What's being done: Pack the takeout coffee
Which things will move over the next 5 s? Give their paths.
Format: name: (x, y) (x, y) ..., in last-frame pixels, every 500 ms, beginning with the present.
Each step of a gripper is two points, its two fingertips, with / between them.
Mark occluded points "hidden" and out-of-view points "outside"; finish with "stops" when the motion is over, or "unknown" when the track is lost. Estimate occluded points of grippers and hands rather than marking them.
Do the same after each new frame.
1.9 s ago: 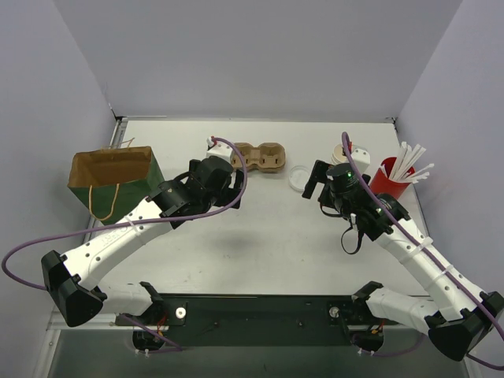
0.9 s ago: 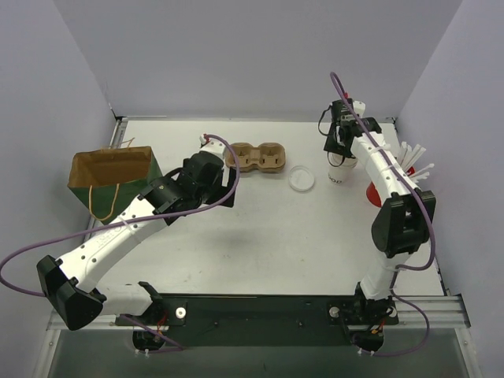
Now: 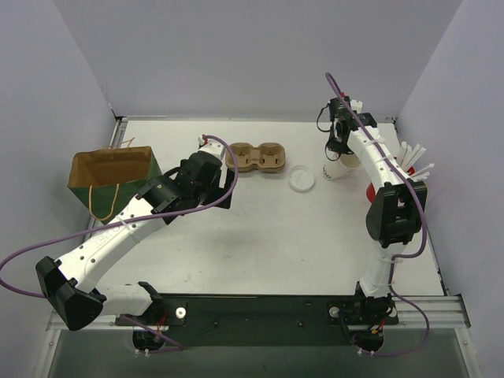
white paper cup: (341, 165) (340, 165) (341, 165) (343, 164) (342, 176) (341, 183) (340, 182) (338, 181) (335, 180) (316, 192) (299, 200)
stack of white paper cups: (338, 167) (340, 168) (341, 168) (343, 167) (341, 180) (340, 186) (339, 186) (337, 185) (334, 184) (315, 196) (298, 205)
robot's left gripper: (197, 189)/(227, 196) (197, 189)/(227, 196) (197, 189)/(226, 195) (201, 190)/(231, 195) (224, 198)/(250, 202) (238, 197)/(263, 200) (238, 198)/(262, 200) (238, 198)/(262, 201) (238, 199)/(262, 201) (246, 198)/(269, 199) (259, 203)/(275, 201)
robot's right gripper: (339, 151)/(339, 151) (337, 145)/(337, 145) (333, 156)/(333, 156) (340, 148)/(340, 148) (337, 158)/(337, 158) (323, 172)/(331, 170) (355, 171)/(361, 172) (354, 174)/(359, 176) (352, 178)/(352, 178) (333, 183)/(333, 183) (313, 199)/(313, 199)

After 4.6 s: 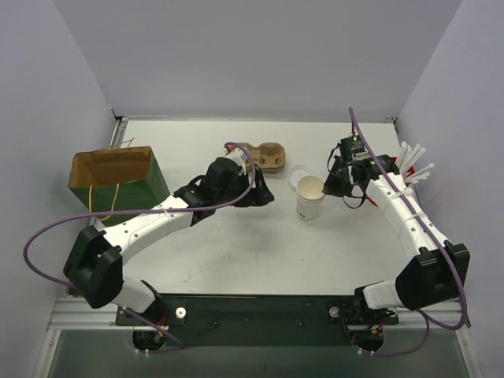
white paper cup: (310, 196) (295, 202) (292, 200) (289, 199) (286, 198) (284, 199) (283, 199) (281, 198) (283, 196) stops
stack of white paper cups: (309, 201) (294, 206) (291, 205) (288, 204) (284, 203) (282, 204) (281, 204) (280, 203) (283, 201) stops
robot's left gripper: (251, 198)/(273, 197) (261, 203)/(276, 200) (264, 204)/(279, 201) (263, 206)/(276, 202) (255, 204)/(269, 201) (257, 201)/(269, 197) (256, 199)/(268, 195) (257, 198)/(269, 193) (261, 193)/(270, 191) (264, 192)/(269, 192) (267, 190)/(267, 190)
robot's right gripper: (324, 191)/(324, 191) (310, 199)/(310, 199) (303, 198)/(303, 198) (301, 197)/(301, 197) (299, 197)/(299, 197) (297, 198)/(297, 198) (296, 198)/(296, 198) (294, 198)/(294, 198) (294, 197)/(294, 197) (292, 196)/(292, 196) (291, 192)/(291, 192)

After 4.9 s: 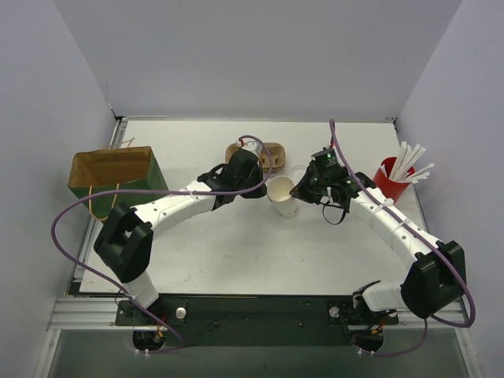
white paper cup: (283, 195) (280, 194) (277, 191) (272, 184) (269, 182) (268, 182) (269, 184) (268, 184) (266, 181) stops
stack of white paper cups: (284, 200) (280, 199) (277, 197) (268, 190) stops
robot's left gripper: (266, 191)/(266, 191) (264, 190)/(264, 190) (256, 189)/(264, 190) (243, 207)/(261, 212) (249, 190)/(270, 205) (254, 184)/(275, 201) (255, 184)/(275, 202) (255, 181)/(275, 199) stops
robot's right gripper: (291, 193)/(291, 193) (287, 193)/(287, 193) (289, 192)/(289, 192) (286, 185)/(286, 185) (280, 187)/(280, 187) (280, 185)/(280, 185) (279, 189)/(279, 189) (276, 191)/(276, 191) (275, 188)/(275, 188) (275, 184)/(275, 184) (275, 182)/(275, 182)

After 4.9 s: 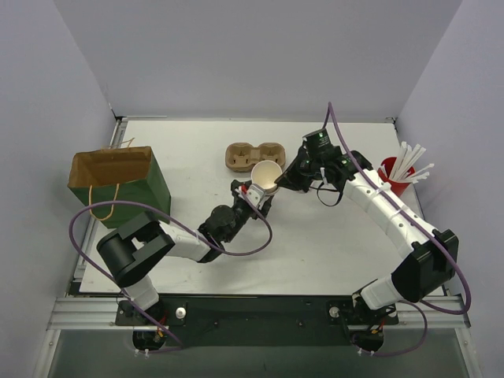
white paper cup: (266, 178) (266, 172) (280, 149) (295, 168) (296, 189) (287, 197) (281, 200) (281, 202) (277, 203) (271, 205) (270, 206)
stack of white paper cups: (265, 188) (267, 195) (268, 194) (245, 153) (213, 119) (205, 129) (205, 135) (205, 135) hidden hidden hidden
robot's left gripper: (254, 181)/(274, 195) (255, 190)/(273, 204) (256, 191)/(275, 205) (235, 159)/(258, 166) (197, 114)/(220, 112) (194, 134)/(214, 132) (194, 140)/(214, 136) (192, 140)/(216, 136) (183, 130)/(208, 126) (199, 116)/(228, 114) (217, 143)/(245, 143)
robot's right gripper: (275, 182)/(275, 182) (274, 174)/(274, 174) (291, 154)/(291, 154) (311, 176)/(311, 176) (309, 197)/(309, 197) (299, 203)/(299, 203) (294, 206)/(294, 206) (294, 207)/(294, 207) (291, 207)/(291, 207) (280, 207)/(286, 211) (306, 176)/(313, 180)

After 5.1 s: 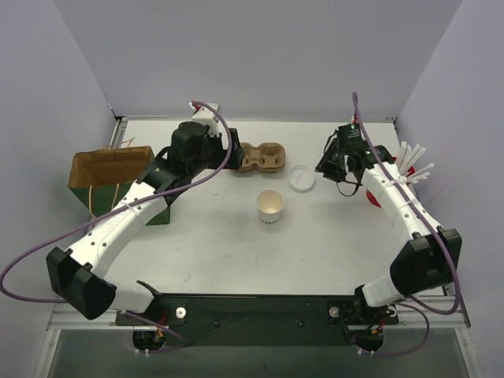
white plastic lid: (301, 178) (301, 178) (301, 178) (301, 178) (301, 178) (301, 178) (305, 174) (303, 163) (285, 173) (267, 172) (257, 166)
robot's left gripper: (217, 150)/(244, 153) (208, 167)/(236, 173) (207, 172)/(234, 179) (206, 172)/(233, 178) (206, 172)/(233, 178) (206, 172)/(233, 178) (203, 175)/(230, 179) (218, 178)/(240, 176) (233, 175)/(249, 174) (242, 176)/(253, 174) (243, 176)/(253, 175)
robot's right gripper: (316, 171)/(321, 174) (310, 182)/(312, 183) (288, 167)/(290, 168) (290, 170)/(292, 170) (289, 173)/(290, 174) (289, 173)/(289, 173) (293, 166)/(293, 166) (292, 153)/(292, 153) (281, 163)/(281, 163) (270, 163)/(270, 163) (263, 157)/(263, 157)

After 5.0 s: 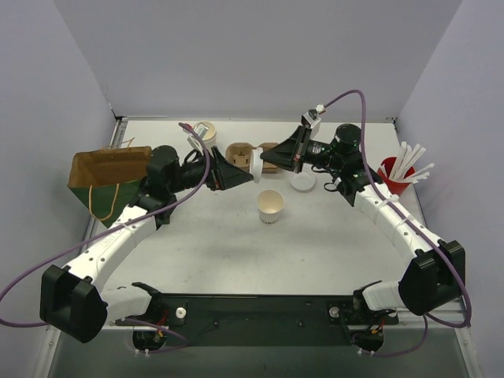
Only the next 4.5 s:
white plastic lid: (256, 165) (252, 165) (250, 168) (247, 169) (245, 167) (244, 167) (242, 166) stops
robot's left gripper: (243, 175)/(253, 175) (240, 169)/(250, 169) (239, 164)/(248, 165) (240, 162)/(248, 164) (236, 162)/(244, 164) stops
robot's right gripper: (262, 157)/(262, 157) (259, 157)/(259, 157) (256, 159)/(256, 159) (253, 161)/(253, 161) (251, 159)/(251, 159) (248, 159)/(248, 159) (247, 158)/(247, 158) (246, 159)/(246, 159) stops

